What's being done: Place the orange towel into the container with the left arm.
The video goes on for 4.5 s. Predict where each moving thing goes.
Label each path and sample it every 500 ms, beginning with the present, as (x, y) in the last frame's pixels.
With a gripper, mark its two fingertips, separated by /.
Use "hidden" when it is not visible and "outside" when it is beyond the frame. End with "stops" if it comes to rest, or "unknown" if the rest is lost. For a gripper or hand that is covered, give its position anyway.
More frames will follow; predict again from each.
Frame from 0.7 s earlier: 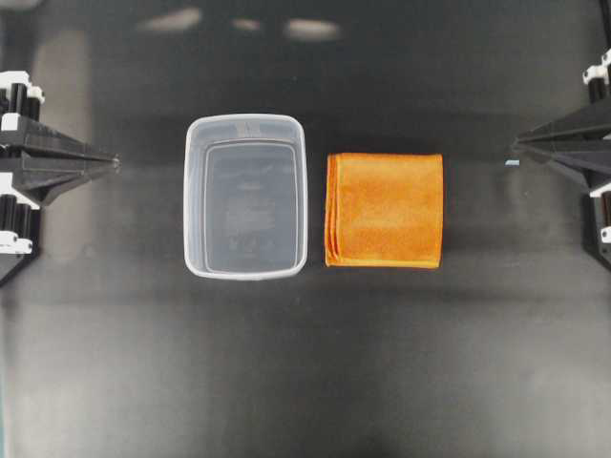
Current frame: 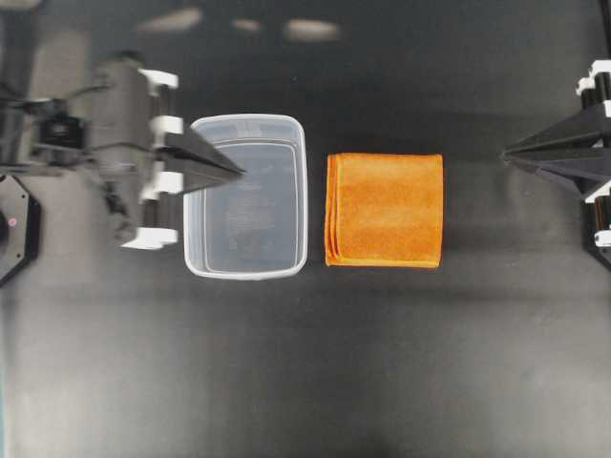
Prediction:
orange towel: (385, 210) (385, 210) (385, 210) (385, 210) (385, 213) (393, 215) (367, 198) (273, 189) (245, 185) (244, 189)
robot's left gripper: (240, 168)/(240, 175) (321, 138)/(325, 200) (390, 156)/(385, 220) (384, 180)/(379, 238) (381, 186)/(376, 241) (387, 218)/(385, 227) (382, 170)/(381, 181) (250, 175)/(248, 186) (235, 170)/(234, 181) (231, 154)/(228, 196)
robot's right gripper: (512, 163)/(510, 147) (525, 197)/(515, 118) (533, 208)/(524, 136) (542, 207)/(532, 135) (545, 204)/(535, 131) (550, 203)/(539, 129) stops

